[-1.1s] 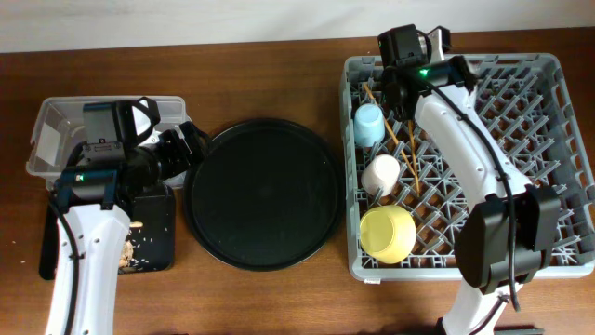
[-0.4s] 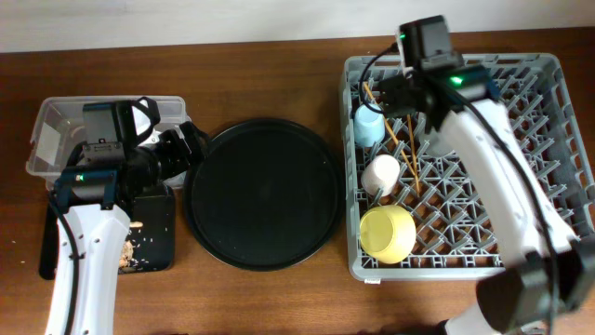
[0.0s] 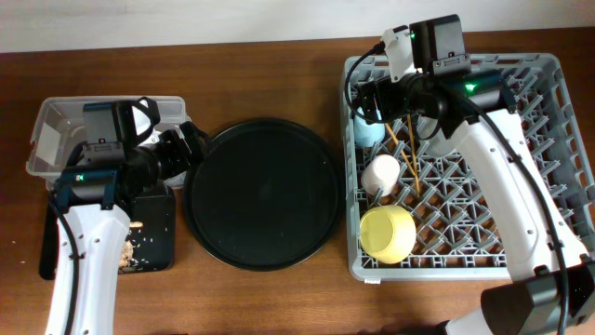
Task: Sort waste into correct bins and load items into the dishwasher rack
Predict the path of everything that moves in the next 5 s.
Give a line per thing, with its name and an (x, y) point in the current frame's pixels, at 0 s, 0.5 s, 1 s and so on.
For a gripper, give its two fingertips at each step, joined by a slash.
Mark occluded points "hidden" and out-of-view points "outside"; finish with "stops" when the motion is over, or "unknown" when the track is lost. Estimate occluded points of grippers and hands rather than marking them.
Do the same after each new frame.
robot's left gripper: (169, 160)/(208, 138) (169, 160)/(208, 138) (169, 160)/(208, 138) (169, 160)/(208, 138) (169, 160)/(208, 138) (169, 160)/(208, 138) (169, 160)/(208, 138) (169, 160)/(208, 138) (150, 175)/(194, 157) (148, 201)/(195, 204) (161, 211)/(202, 208)
robot's right gripper: (360, 99)/(405, 82) (364, 95)/(411, 77) (454, 137)/(532, 105) (475, 216)/(555, 196) (424, 200)/(484, 185) (399, 210)/(446, 196) stops

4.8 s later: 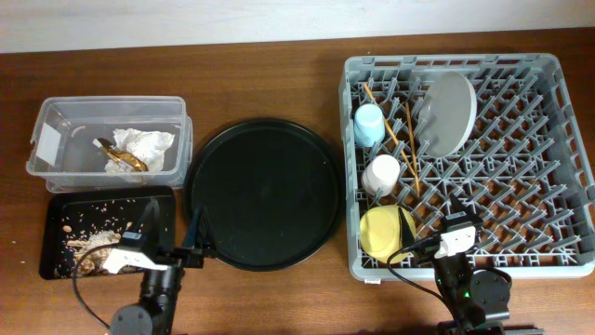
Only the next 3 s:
robot's left gripper: (156, 199)/(201, 204) (156, 216)/(202, 212) (157, 212)/(208, 216) stops

